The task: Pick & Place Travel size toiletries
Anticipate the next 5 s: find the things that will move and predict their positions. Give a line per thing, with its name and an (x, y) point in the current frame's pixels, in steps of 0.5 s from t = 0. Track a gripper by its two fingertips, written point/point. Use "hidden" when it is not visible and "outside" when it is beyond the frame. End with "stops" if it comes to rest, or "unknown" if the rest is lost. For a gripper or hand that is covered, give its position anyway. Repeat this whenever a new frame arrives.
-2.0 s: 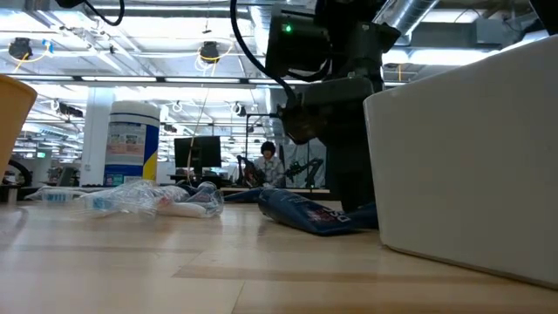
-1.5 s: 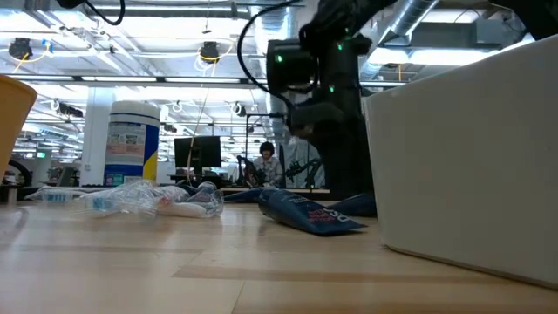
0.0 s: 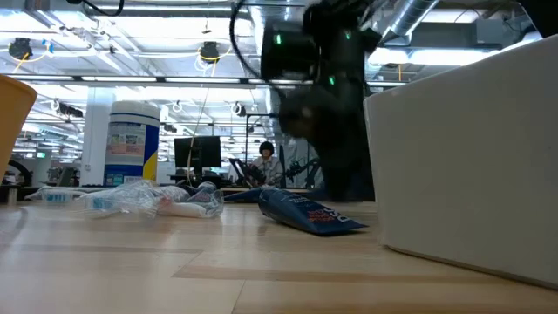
dark blue toiletry tube: (340, 192) (426, 84) hidden hidden hidden hidden hidden hidden hidden hidden hidden
dark blue toiletry tube: (307, 212) (307, 212) (307, 212) (307, 212) (307, 212) (307, 212) (307, 212) (305, 211) (308, 212) (282, 196) (264, 202)
robot's right gripper: (331, 198)/(339, 200) (385, 82)/(389, 87) outside outside outside (407, 19)/(456, 52) (238, 98)/(279, 122) (244, 200)/(287, 205) (253, 220)/(284, 222) (246, 161)/(266, 168) (346, 70)/(350, 72)

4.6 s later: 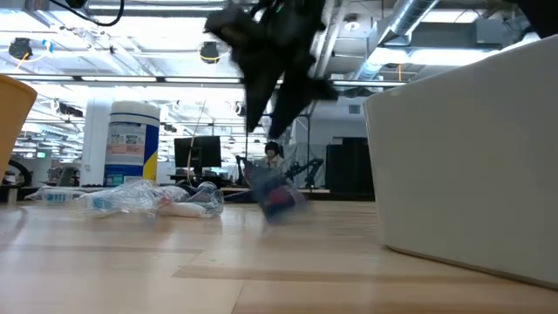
dark blue toiletry tube: (276, 192) (261, 205) (261, 205) (262, 205) (270, 205) (288, 157) (400, 74) hidden hidden hidden hidden
robot's right gripper: (250, 132)/(270, 141) (344, 63)/(348, 65) (238, 137)/(275, 148) (220, 190)/(257, 197) (238, 215)/(255, 216) (249, 175)/(263, 178) (358, 85)/(370, 86) outside outside outside outside

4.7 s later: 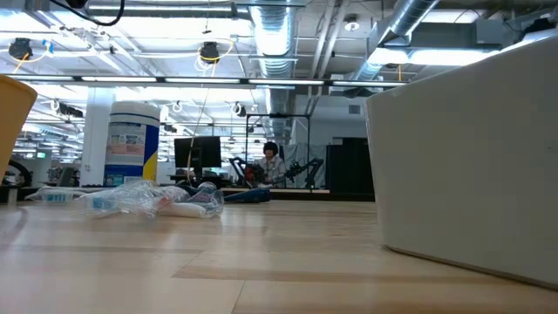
dark blue toiletry tube: (173, 192) (173, 192) (173, 192) (173, 192) (173, 192) (172, 192) (167, 189) (176, 152) (195, 105) hidden hidden
robot's left gripper: outside outside (160, 100)/(170, 88) (179, 162)/(194, 156) (170, 194)/(186, 191) (161, 204)/(178, 200) (167, 203)/(177, 200) (196, 167)/(199, 165) (220, 54)/(221, 49) outside outside
robot's right gripper: outside outside outside outside outside outside outside (507, 86)/outside (309, 22)/(341, 35) outside outside

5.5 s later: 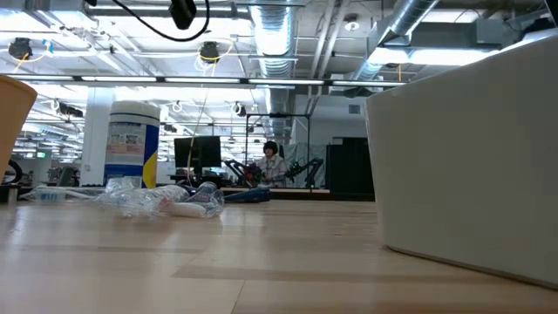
robot's left gripper: outside outside outside outside outside outside (219, 3)/outside (229, 37)/(227, 5) (249, 108)/(256, 94) (248, 164)/(258, 160) (249, 186)/(260, 188)

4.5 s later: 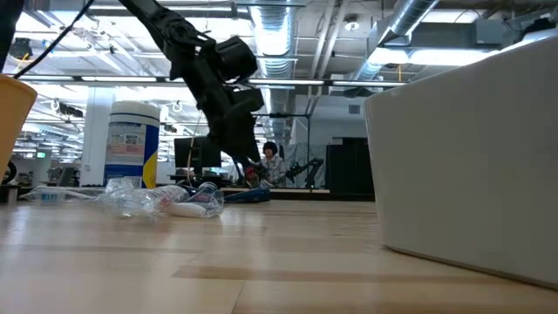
robot's left gripper: (248, 164)/(258, 160) (249, 186)/(260, 188) (249, 204)/(260, 206) (251, 199)/(257, 198) (276, 99)/(278, 92) outside outside outside outside outside outside

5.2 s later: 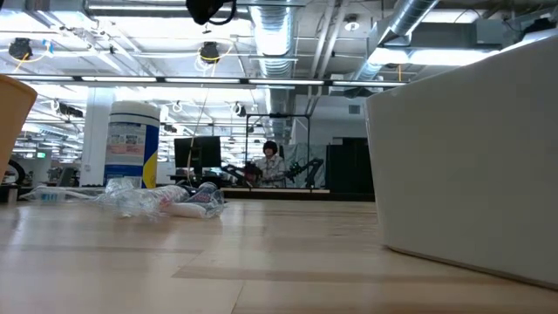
dark blue toiletry tube: (201, 194) (201, 194) (201, 194) (201, 194) (201, 194) (201, 194) (201, 195) (202, 197) (208, 165) (212, 146) hidden
robot's left gripper: outside outside outside outside (225, 88)/(234, 68) (182, 171)/(201, 159) (180, 203)/(199, 198) (179, 207)/(192, 206) (181, 201)/(188, 200) (208, 105)/(213, 93) (211, 17)/outside

